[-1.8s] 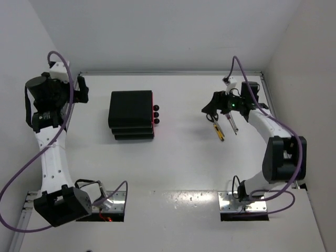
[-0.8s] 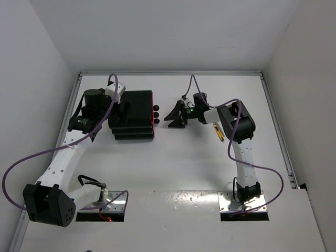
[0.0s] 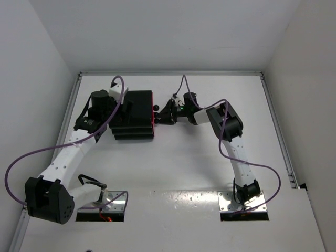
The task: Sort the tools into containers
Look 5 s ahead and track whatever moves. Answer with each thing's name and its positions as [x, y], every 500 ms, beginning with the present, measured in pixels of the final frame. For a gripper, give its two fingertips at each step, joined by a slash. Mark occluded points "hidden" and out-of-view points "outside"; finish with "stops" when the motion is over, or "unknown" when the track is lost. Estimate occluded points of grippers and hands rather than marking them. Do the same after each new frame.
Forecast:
black-handled scissors: hidden hidden [215, 122] [215, 122] [215, 122] [215, 122] [215, 122] [215, 122] [215, 122] [211, 119] [203, 112]
pink drawer with black knob: [140, 122] [140, 122] [155, 121] [167, 122] stops
robot's left gripper: [114, 105]/[130, 112] [111, 102]/[129, 107] [110, 101]/[128, 106] [110, 100]/[128, 105] [111, 99]/[128, 104] stops
robot's right gripper: [155, 118]/[158, 122] [156, 120]/[157, 122] [170, 117]/[171, 120] [181, 118]/[183, 121] [187, 117]/[190, 122] [204, 103]/[209, 103] [213, 110]/[217, 108] [210, 115]/[214, 113] [210, 115]/[214, 113] [210, 115]/[212, 114] [201, 110]/[203, 109]

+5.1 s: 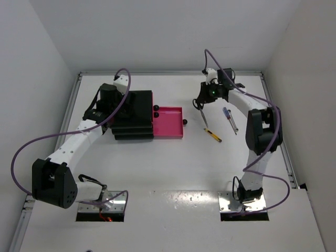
black-handled scissors: [200, 110] [181, 108] [170, 113] [169, 117] [169, 121] [169, 122] [170, 122] [169, 122] [167, 122] [161, 121] [154, 121]
pink drawer with black knob: [169, 122] [169, 122] [169, 122] [169, 122] [169, 123] [169, 123] [169, 123] [169, 123] [167, 122] [161, 122] [154, 122]
robot's left gripper: [113, 98]/[131, 104] [113, 98]/[131, 104] [113, 98]/[131, 104] [113, 98]/[131, 104] [113, 98]/[131, 104] [113, 97]/[131, 103] [97, 92]/[116, 95] [69, 102]/[90, 100] [78, 114]/[97, 113] [84, 117]/[102, 117] [88, 118]/[105, 118]
robot's right gripper: [197, 102]/[198, 101] [178, 99]/[179, 99] [167, 103]/[168, 103] [165, 108]/[166, 107] [164, 114]/[165, 113] [162, 111]/[167, 108] [193, 104]/[199, 106] [193, 119]/[199, 122] [188, 116]/[194, 118] [176, 117]/[182, 119] [169, 120]/[175, 122]

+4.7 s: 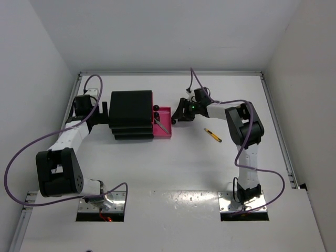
pink drawer with black knob: [157, 122] [151, 122] [144, 122] [141, 122] stops
pink drawer with black knob: [139, 115] [139, 115] [139, 115] [139, 115] [139, 115] [139, 115] [139, 115] [139, 115] [139, 115] [149, 115] [164, 115]
robot's left gripper: [86, 118]/[104, 118] [90, 121]/[107, 121] [92, 121]/[109, 121] [92, 121]/[109, 121] [76, 113]/[95, 111] [87, 88]/[107, 94] [108, 104]/[125, 111] [114, 104]/[130, 111] stops
robot's right gripper: [172, 118]/[178, 120] [166, 120]/[171, 123] [159, 121]/[163, 125] [154, 122]/[158, 126] [173, 117]/[178, 120] [171, 115]/[174, 117] [161, 117]/[162, 121] [157, 113]/[158, 117] [154, 114]/[155, 116] [166, 113]/[166, 115] [180, 113]/[180, 115]

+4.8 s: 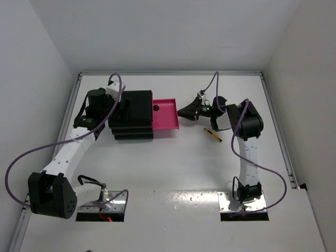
yellow utility knife: [213, 135] [213, 135] [213, 135] [213, 135] [213, 135] [213, 135] [213, 135] [213, 135] [213, 134] [200, 111] [180, 110]
robot's right gripper: [178, 112]/[178, 114] [181, 115]/[182, 118] [182, 115]/[183, 120] [190, 110]/[192, 115] [216, 105]/[221, 104] [217, 127]/[222, 123] [215, 139]/[220, 134] [214, 138]/[219, 133] [214, 138]/[216, 136] [206, 118]/[207, 117] [177, 112]/[178, 112]

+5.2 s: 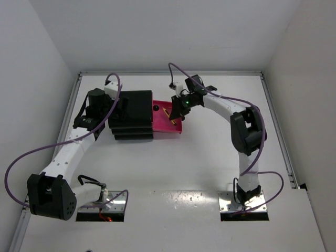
yellow utility knife: [170, 117] [171, 117] [173, 118] [173, 118] [173, 118] [173, 118] [173, 117] [167, 116] [157, 117] hidden hidden
pink drawer with black knob: [166, 117] [166, 117] [166, 117] [166, 117] [166, 117] [166, 117] [165, 116] [159, 115] [146, 116] [139, 117] [137, 117]
robot's right gripper: [171, 118]/[172, 118] [167, 114]/[172, 111] [190, 105]/[192, 107] [188, 112]/[189, 116] [186, 117]/[187, 122] [182, 118]/[183, 122] [181, 116]/[181, 118] [175, 114]/[175, 116] [162, 113]/[163, 116] [155, 115]/[156, 118] [153, 116]/[153, 120]

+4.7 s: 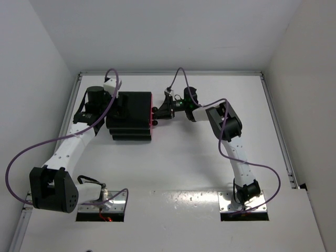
pink drawer with black knob: [136, 110] [136, 110] [136, 110] [136, 110] [136, 110] [139, 110] [150, 110] [160, 111] [164, 111] [166, 112] [166, 113]
robot's right gripper: [154, 116]/[154, 118] [159, 116]/[160, 121] [164, 106]/[164, 111] [158, 106]/[159, 111] [153, 107]/[155, 112] [153, 109]/[154, 111] [166, 108]/[166, 111] [176, 112]/[176, 114] [178, 113]/[178, 115] [182, 113]/[182, 115] [182, 113]/[182, 118]

